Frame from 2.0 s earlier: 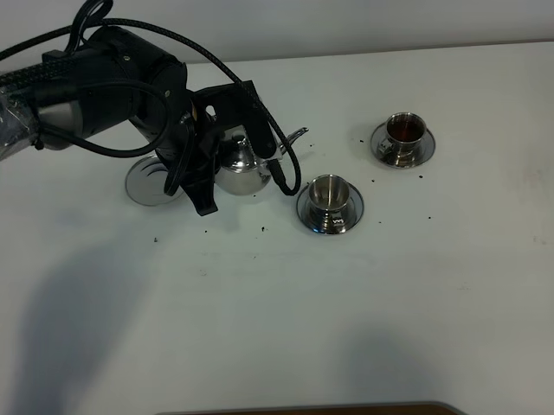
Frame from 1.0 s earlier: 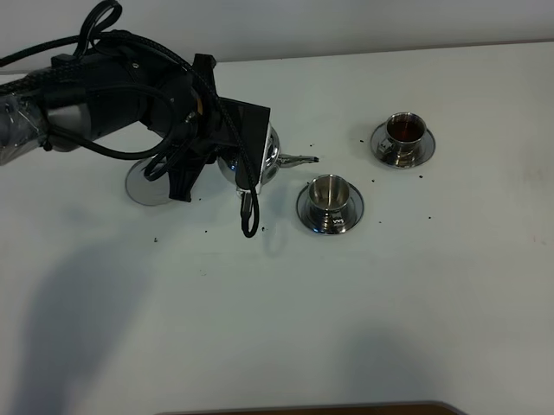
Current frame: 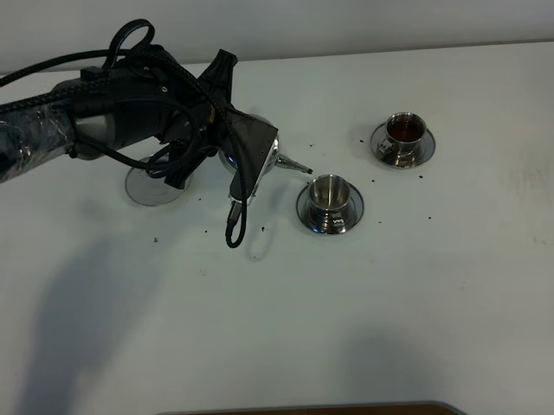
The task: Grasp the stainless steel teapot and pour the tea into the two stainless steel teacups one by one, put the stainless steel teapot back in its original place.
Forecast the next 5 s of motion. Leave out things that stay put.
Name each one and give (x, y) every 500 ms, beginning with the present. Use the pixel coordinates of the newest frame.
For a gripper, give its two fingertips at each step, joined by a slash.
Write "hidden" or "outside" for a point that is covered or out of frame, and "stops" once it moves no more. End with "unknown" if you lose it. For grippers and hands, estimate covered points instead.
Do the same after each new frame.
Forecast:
stainless steel teapot: (247, 146) (255, 141) (259, 137) (262, 136) (269, 134) (280, 131) (286, 129) (290, 126) (290, 124) stops
black robot gripper: (202, 124)/(197, 133) (216, 112)/(210, 122) (223, 106)/(215, 115) (230, 103)/(222, 111) (239, 100)/(231, 108) (251, 95)/(243, 103) (262, 92)/(253, 100) (268, 89)/(259, 95) (272, 87)/(262, 93) (276, 85)/(265, 90) (278, 84)/(268, 89)

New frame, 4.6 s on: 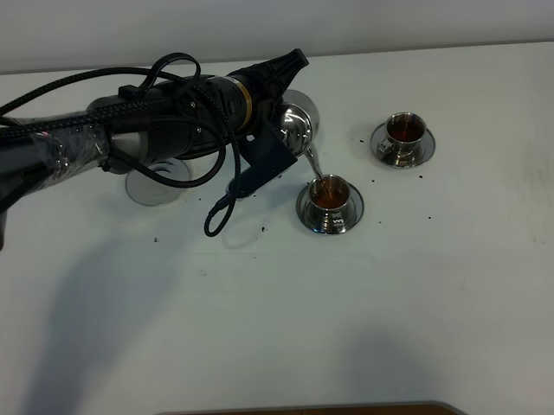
stainless steel teapot: (291, 122) (293, 121) (295, 120) (297, 119) (298, 119) (300, 119) (290, 120) (284, 109) (274, 116) (254, 158) (256, 186)
black robot gripper: (276, 85)/(266, 90) (278, 84)/(268, 89) (281, 83)/(270, 88) (283, 82)/(273, 87) (284, 82)/(274, 87) (282, 82)/(272, 88) (268, 85)/(258, 92) (247, 88)/(241, 97) (228, 111)/(227, 120) (213, 176)/(220, 183) (216, 211)/(226, 217)

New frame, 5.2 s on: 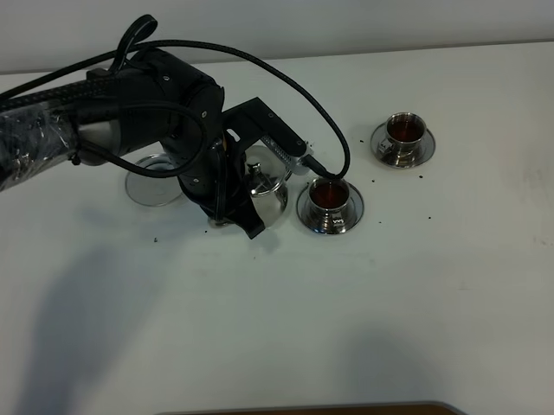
stainless steel teapot: (258, 188) (194, 147) (160, 147) (153, 153) (156, 160) stops
black robot gripper: (219, 214)/(229, 220) (167, 182)/(179, 186) (137, 183)/(149, 185) (131, 188)/(144, 190) (134, 193)/(148, 194) (132, 193)/(149, 195) (127, 191)/(150, 195) (101, 204)/(133, 208) (58, 253)/(93, 258) (24, 359)/(55, 358) outside

